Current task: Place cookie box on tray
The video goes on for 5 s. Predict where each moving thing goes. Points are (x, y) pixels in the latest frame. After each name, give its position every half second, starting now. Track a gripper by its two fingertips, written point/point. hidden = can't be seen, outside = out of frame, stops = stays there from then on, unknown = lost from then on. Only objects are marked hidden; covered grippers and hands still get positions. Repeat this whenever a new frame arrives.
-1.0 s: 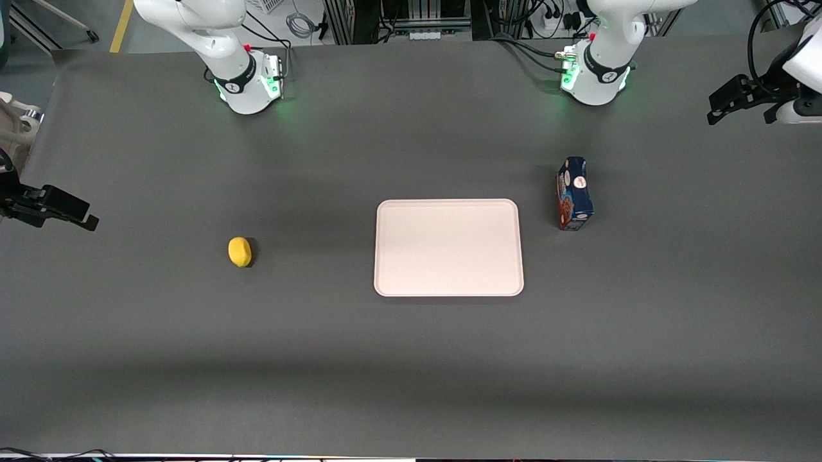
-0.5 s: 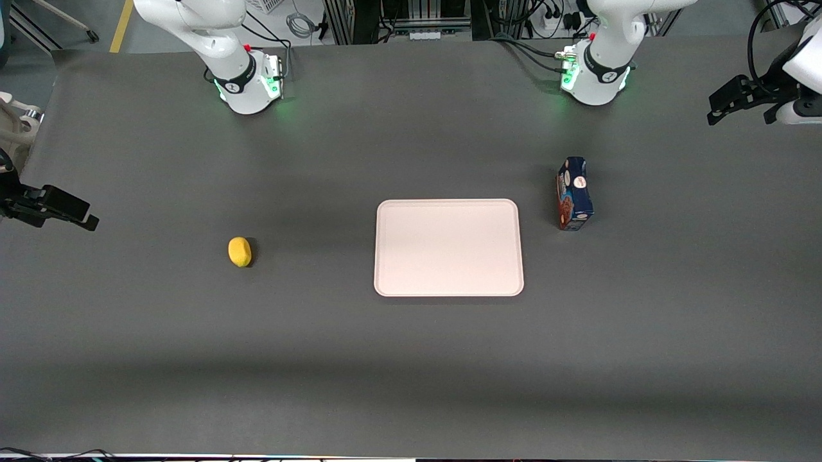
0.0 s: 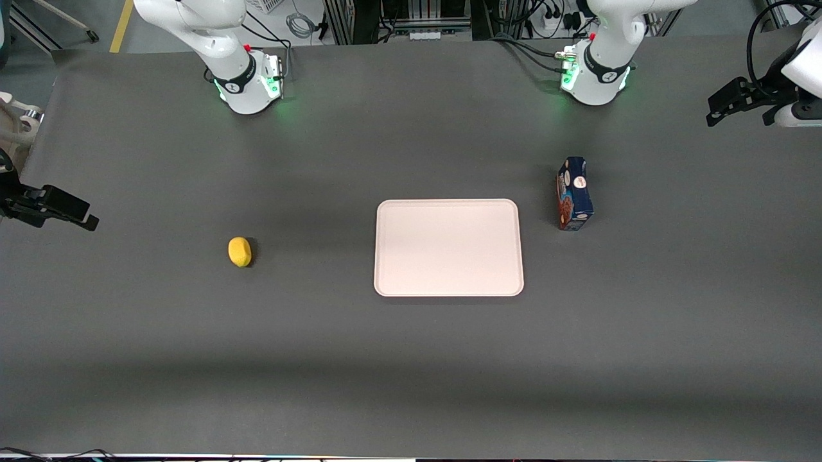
blue cookie box: (574, 194) (574, 194) (574, 194) (574, 194) (574, 194) (574, 194) (574, 194) (574, 194) (572, 195) (573, 198) (598, 176)
right gripper: (706, 117)/(710, 126) (711, 112)/(715, 121) (712, 82)/(716, 91) (678, 55)/(682, 64) (617, 107)/(624, 116) (572, 153)/(588, 157) (559, 180)/(582, 183) (555, 186)/(581, 189) (556, 188)/(580, 190) (560, 189)/(583, 190) (586, 164)/(611, 167)

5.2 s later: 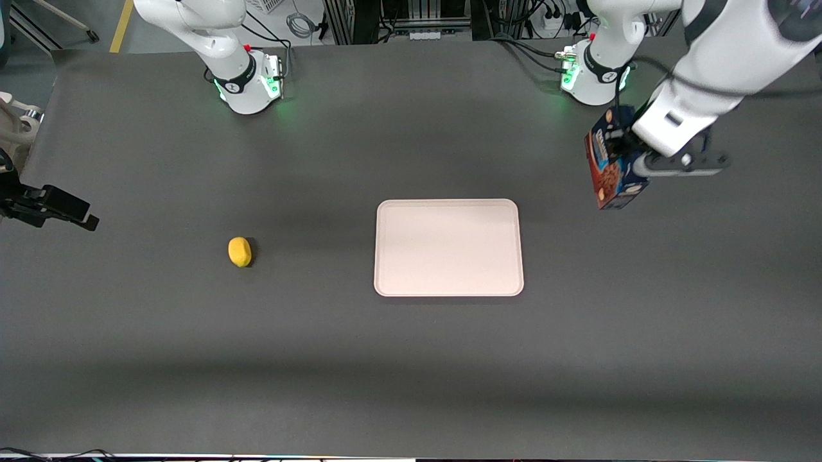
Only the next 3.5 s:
blue cookie box: (615, 158) (561, 177) (521, 224) (510, 239) stops
right gripper: (605, 144)/(631, 148) (548, 167)/(573, 170) (508, 220)/(531, 221) (497, 234)/(520, 235) (492, 237)/(520, 238) (524, 226)/(547, 230) (630, 170)/(638, 179) (714, 113)/(718, 122)

